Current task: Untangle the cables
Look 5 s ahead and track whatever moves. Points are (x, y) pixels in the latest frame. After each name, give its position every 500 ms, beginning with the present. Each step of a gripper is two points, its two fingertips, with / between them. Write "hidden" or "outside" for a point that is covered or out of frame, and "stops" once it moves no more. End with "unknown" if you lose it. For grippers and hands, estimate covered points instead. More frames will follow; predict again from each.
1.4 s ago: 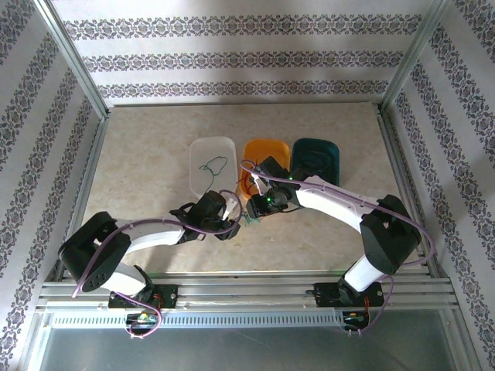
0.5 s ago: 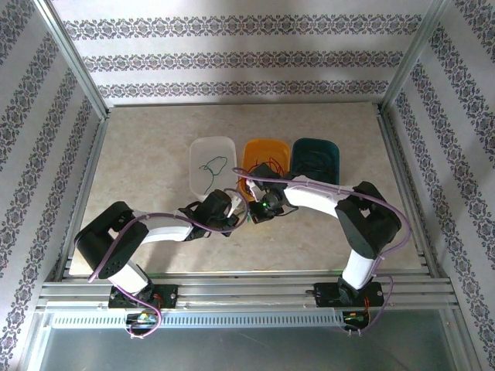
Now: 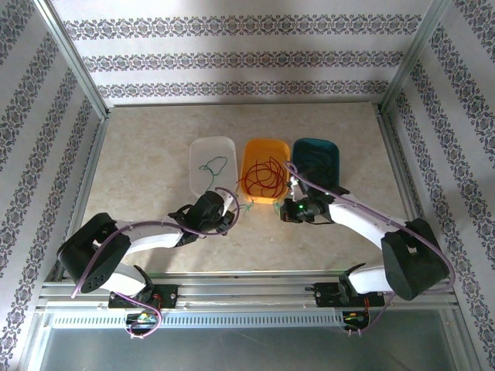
thin green cable: (261, 206) (260, 203) (258, 200) (256, 198) (256, 198) (257, 198) (257, 199) (256, 199) (259, 194) (248, 173) (226, 158)
thin green cable: (247, 209) (247, 213) (248, 217) (249, 222) stops
robot's left gripper: (232, 214)/(232, 214) (231, 220)/(232, 220) (241, 201)/(250, 208) (256, 201)/(260, 205) (257, 199)/(257, 199) (255, 196)/(255, 196) (254, 198)/(254, 198) (254, 198)/(254, 198) (250, 205)/(250, 205) (240, 190)/(240, 190) (211, 168)/(211, 168)
robot's right gripper: (281, 217)/(281, 217) (288, 222)/(288, 222) (271, 216)/(271, 216) (260, 206)/(261, 206) (260, 204)/(260, 204) (264, 194)/(272, 194) (256, 185)/(264, 185) (255, 184)/(256, 184) (286, 173)/(286, 173) (277, 172)/(286, 174) (282, 170)/(292, 172)

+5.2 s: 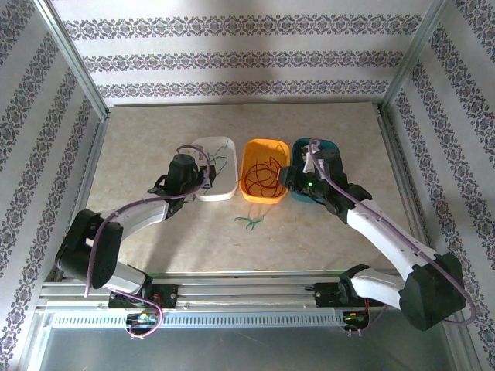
thin green cable: (249, 222) (249, 222) (250, 222) (251, 221) (254, 216) (258, 210) (238, 186) (221, 171) (217, 174) stops
robot's left gripper: (207, 168)/(212, 168) (212, 171)/(227, 175) (236, 216)/(244, 222) (242, 216)/(242, 216) (245, 209)/(245, 209) (247, 204)/(248, 204) (238, 183)/(238, 183) (206, 165)/(206, 165) (197, 153)/(213, 150) (140, 167)/(170, 159) (133, 190)/(161, 187)
robot's right gripper: (279, 173)/(289, 175) (262, 199)/(272, 198) (267, 197)/(278, 196) (261, 208)/(272, 208) (262, 210)/(266, 209) (268, 204)/(268, 204) (274, 195)/(282, 197) (294, 183)/(303, 187) (296, 189)/(306, 193) (318, 179)/(341, 187) (333, 179)/(360, 186)

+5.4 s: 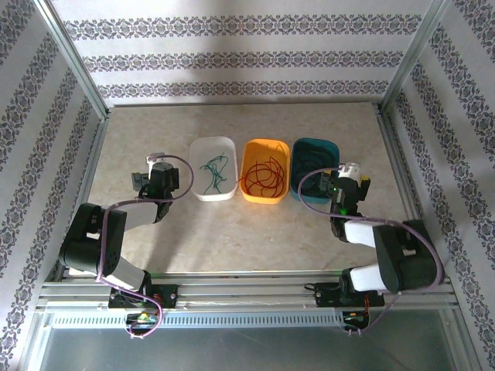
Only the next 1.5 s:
robot's right gripper: (332, 171)/(360, 177) (322, 170)/(349, 171) stops

